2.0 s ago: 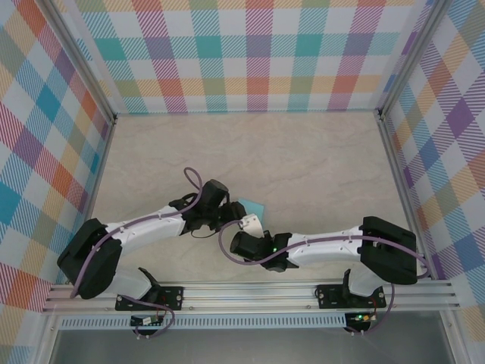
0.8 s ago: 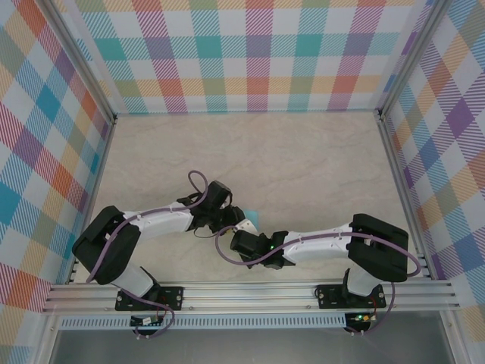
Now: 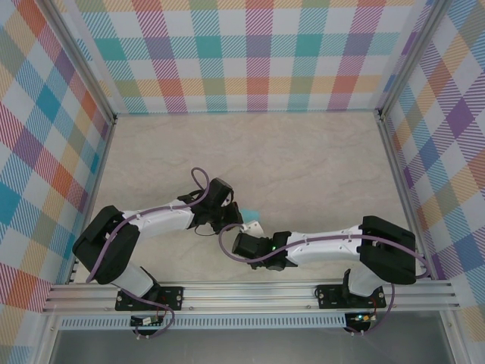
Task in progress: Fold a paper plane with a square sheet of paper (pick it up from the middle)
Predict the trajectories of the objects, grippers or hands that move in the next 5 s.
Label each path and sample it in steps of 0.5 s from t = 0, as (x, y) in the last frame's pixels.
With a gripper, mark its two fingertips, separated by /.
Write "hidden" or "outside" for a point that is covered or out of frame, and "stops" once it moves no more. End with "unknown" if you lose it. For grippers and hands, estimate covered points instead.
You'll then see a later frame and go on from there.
robot's right gripper: (252, 253)/(257, 250) (255, 253)/(260, 250) (256, 254)/(260, 252) (253, 253)/(258, 250) (255, 254)/(259, 252) (254, 252)/(256, 250) (251, 255)/(254, 254) (250, 257)/(254, 255) stops

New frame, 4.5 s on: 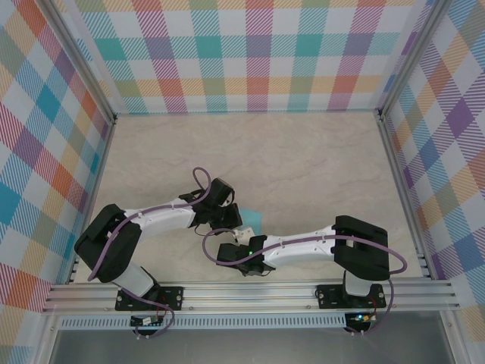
robot's right gripper: (251, 259)/(254, 258) (251, 259)/(252, 258) (246, 260)/(254, 256) (248, 261)/(256, 257) (252, 258)/(253, 257) (252, 259)/(252, 259) (246, 262)/(252, 259) (240, 254)/(251, 250) (240, 249)/(247, 245) (244, 246)/(247, 245) (245, 244)/(250, 242)

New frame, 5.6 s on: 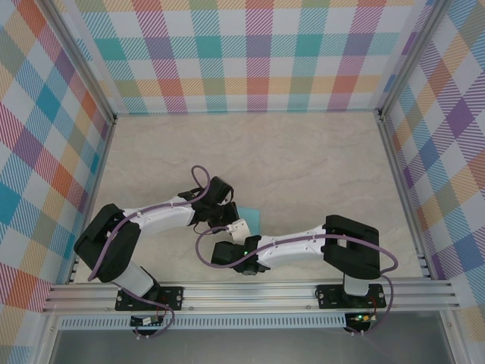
teal folded paper: (247, 226) (247, 226) (248, 228) (251, 227) (254, 227) stops
robot's left gripper: (238, 224)/(238, 224) (238, 224)/(238, 224) (231, 224)/(241, 220) (226, 220)/(238, 214) (238, 220)/(244, 217) (247, 220)/(253, 217) (251, 223)/(257, 220) (250, 223)/(258, 220) (251, 223)/(258, 220) (255, 223)/(262, 221) (255, 224)/(262, 221)
robot's right gripper: (247, 244)/(250, 242) (246, 243)/(249, 242) (251, 246)/(251, 246) (250, 244)/(251, 244) (253, 241)/(254, 241) (255, 241)/(257, 242) (256, 242)/(258, 242) (259, 242)/(261, 243) (259, 237)/(261, 238) (259, 237)/(262, 238) (262, 241)/(267, 243)

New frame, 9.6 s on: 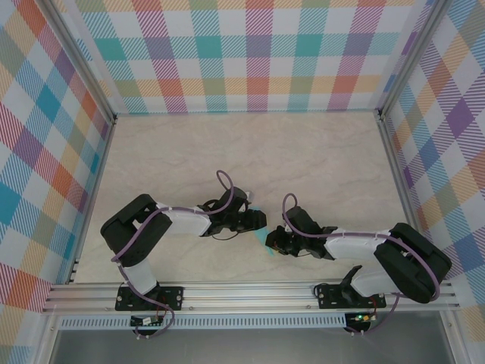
robot's right gripper: (266, 243)/(268, 244) (268, 247)/(269, 248) (268, 249)/(269, 250) (271, 251)/(273, 251) (269, 244)/(271, 245) (260, 244)/(262, 245) (263, 247)/(265, 247) (266, 250)/(268, 250) (270, 255)/(272, 255) (273, 249)/(277, 251) (261, 235)/(262, 236)

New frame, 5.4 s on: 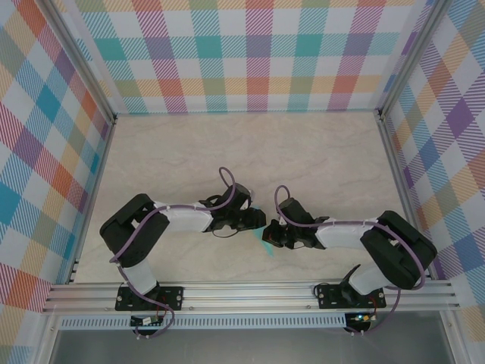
robot's left gripper: (257, 224)/(265, 223) (255, 216)/(262, 215) (251, 223)/(257, 222) (250, 219)/(255, 219) (244, 207)/(249, 206) (236, 194)/(242, 193) (250, 213)/(254, 212) stops
robot's right gripper: (263, 239)/(263, 239) (261, 238)/(262, 239) (261, 238)/(261, 239) (261, 239)/(261, 239) (262, 239)/(262, 239) (262, 239)/(262, 239) (262, 239)/(263, 239) (263, 239)/(264, 240) (256, 231)/(257, 232) (253, 236)/(256, 237) (269, 247)/(274, 249)

